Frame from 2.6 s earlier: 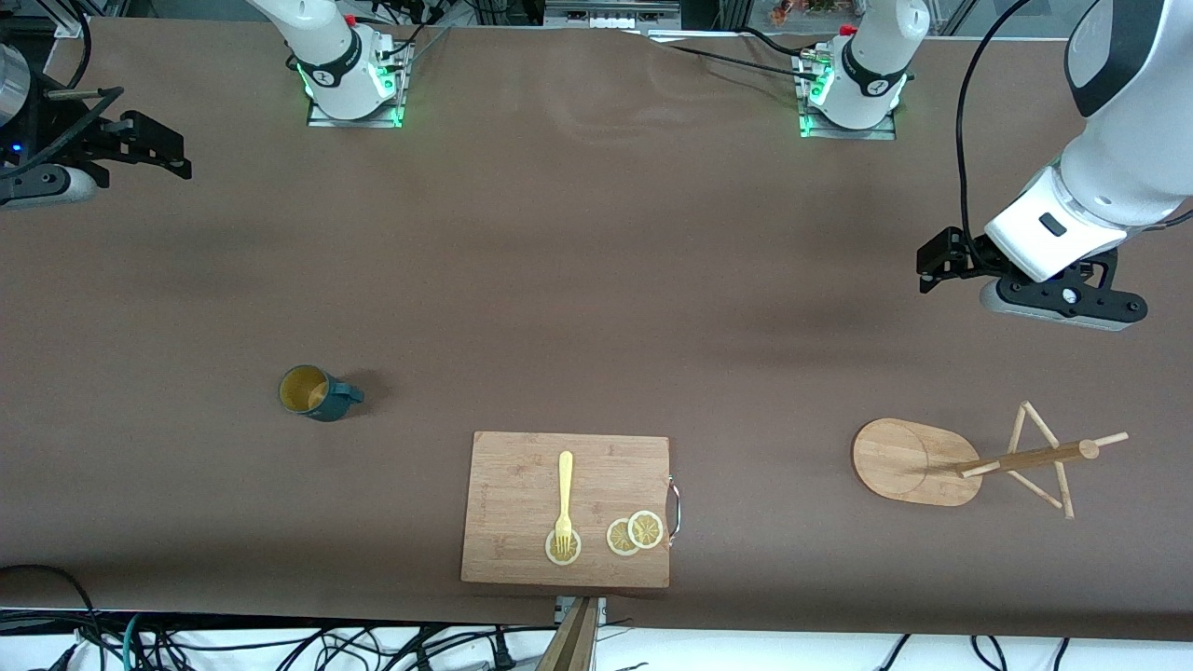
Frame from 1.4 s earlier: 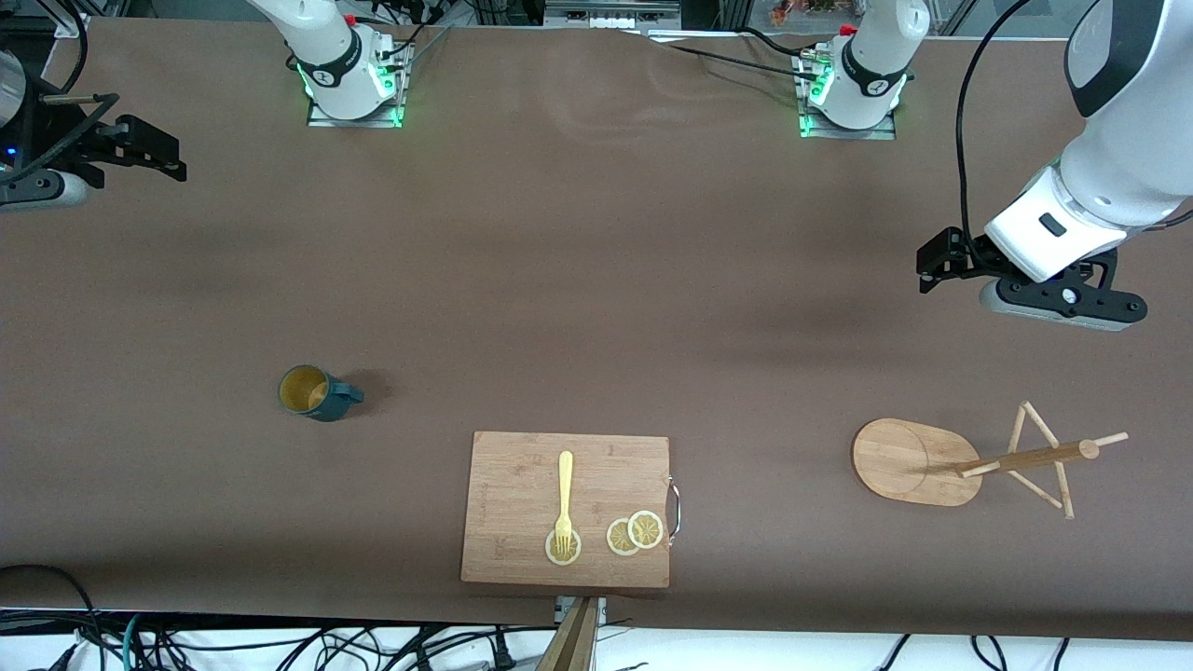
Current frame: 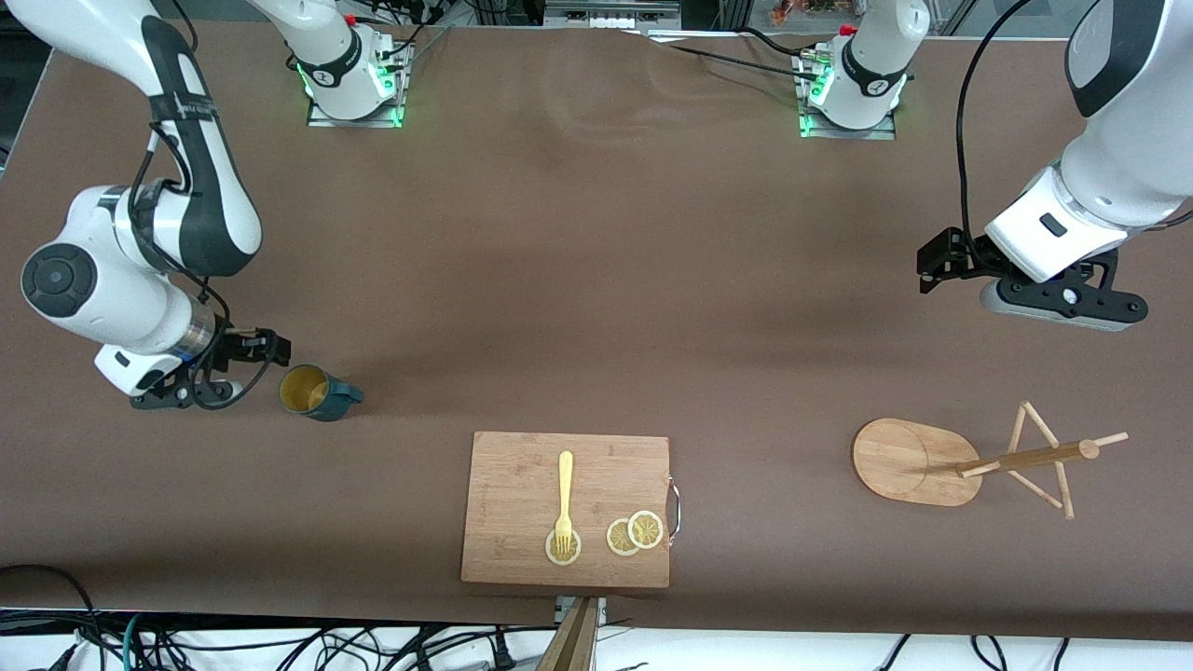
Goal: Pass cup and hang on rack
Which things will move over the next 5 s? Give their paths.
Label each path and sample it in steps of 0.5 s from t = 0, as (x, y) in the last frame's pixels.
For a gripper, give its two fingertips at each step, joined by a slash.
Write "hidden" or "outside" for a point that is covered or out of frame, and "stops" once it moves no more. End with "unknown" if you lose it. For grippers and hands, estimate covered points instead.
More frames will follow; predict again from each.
teal mug with yellow interior: (317, 393) (317, 393) (317, 393) (365, 381) (508, 347) (593, 325) (674, 304) stops
robot's left gripper: (924, 285)/(999, 298) (922, 285)/(996, 299) (934, 287)/(1011, 300) (956, 295)/(1032, 305) (944, 293)/(1019, 304) (923, 288)/(998, 302) (929, 282)/(1002, 299) (895, 232)/(954, 263) (884, 238)/(914, 290) (830, 262)/(843, 317) (785, 269)/(783, 325)
robot's right gripper: (226, 365)/(281, 360) (243, 387)/(294, 382) (273, 388)/(292, 387) (327, 381)/(330, 380) (478, 343)/(481, 343) (609, 305)/(611, 306) (656, 294)/(658, 294) (643, 286)/(672, 292) (509, 304)/(566, 322) (317, 279)/(380, 293) (206, 217)/(273, 226)

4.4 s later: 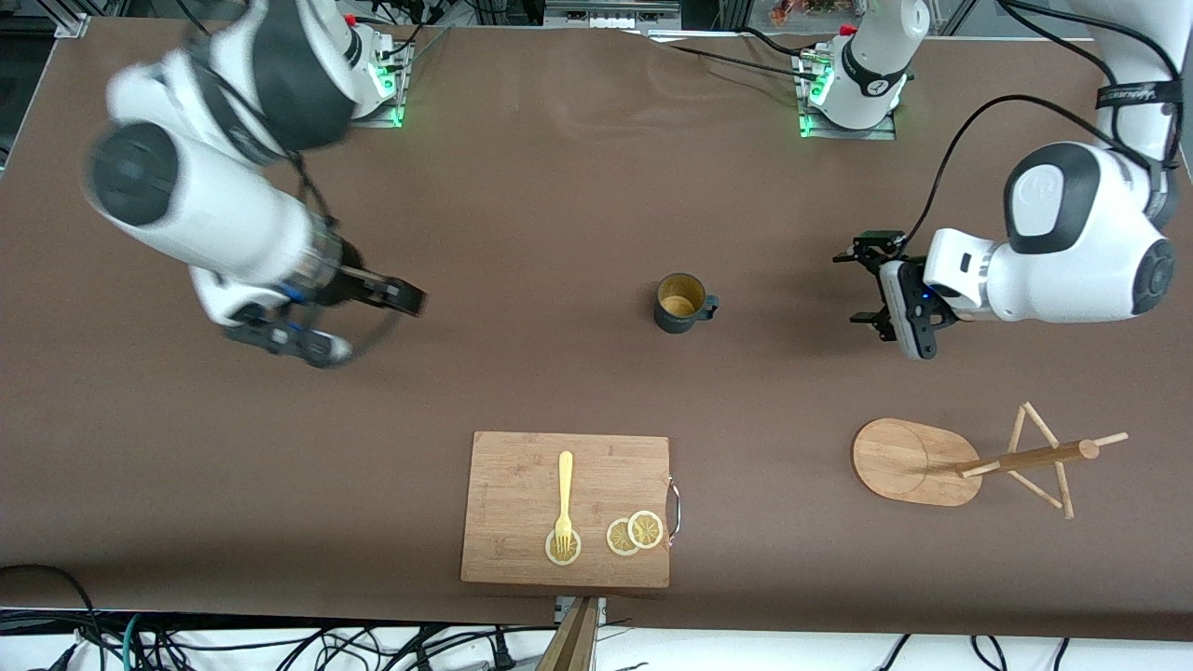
teal mug with yellow interior: (682, 302) (682, 302) (682, 302) (682, 302) (682, 302) (682, 307) (690, 322) (731, 338) (793, 335) (867, 311) (917, 305)
robot's left gripper: (835, 260)/(850, 315) (790, 269)/(789, 325) (757, 274)/(757, 324) (725, 277)/(728, 322) (711, 279)/(716, 323) (694, 293)/(696, 310) (705, 317)/(707, 328) (738, 328)/(739, 339) (825, 337)/(827, 349) (895, 295)/(901, 305) (936, 277)/(946, 281)
robot's right gripper: (345, 291)/(406, 305) (219, 217)/(284, 227) (125, 216)/(194, 220) (127, 218)/(197, 219) (122, 222)/(195, 224) (100, 220)/(178, 222) (100, 212)/(178, 215) stops

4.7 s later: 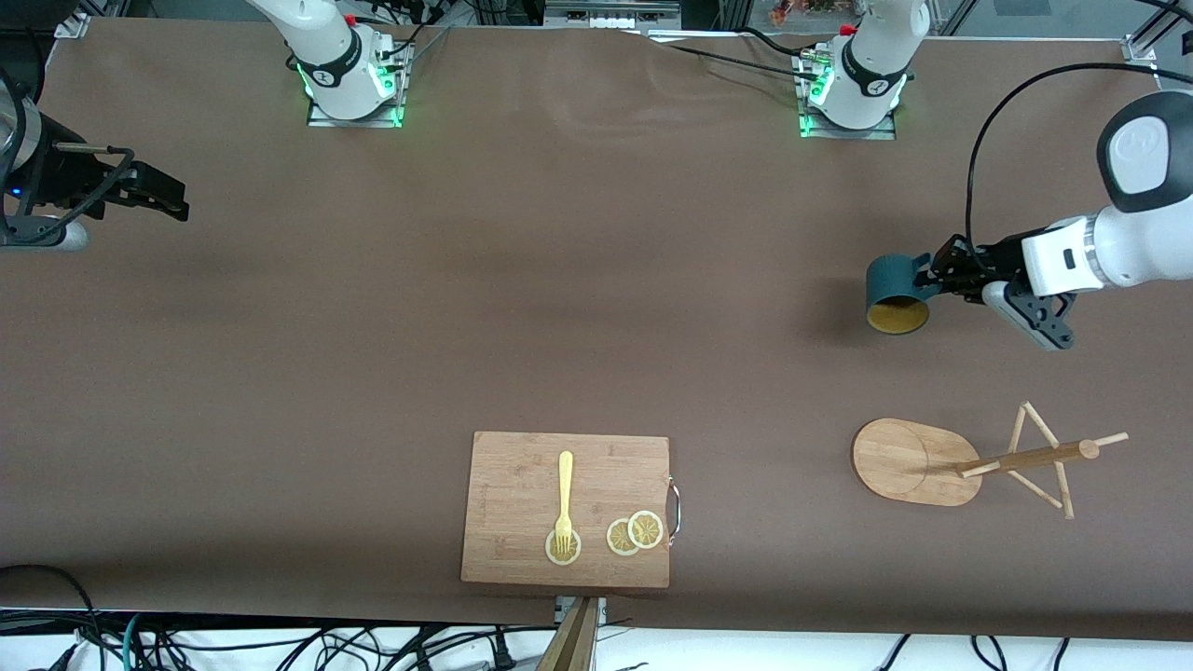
teal mug with yellow interior: (898, 295) (933, 313) (967, 332) (994, 359) (1016, 376) (1030, 386) (1018, 409) stops
robot's left gripper: (918, 280)/(926, 287) (958, 291)/(968, 293) (993, 323)/(1000, 320) (1029, 355)/(1028, 350) (1069, 370)/(1063, 364) (1062, 377)/(1056, 371) (1069, 387)/(1058, 380) (1100, 377)/(1067, 361) (1064, 338)/(1075, 342) (1032, 327)/(1091, 342) (965, 307)/(1039, 325)

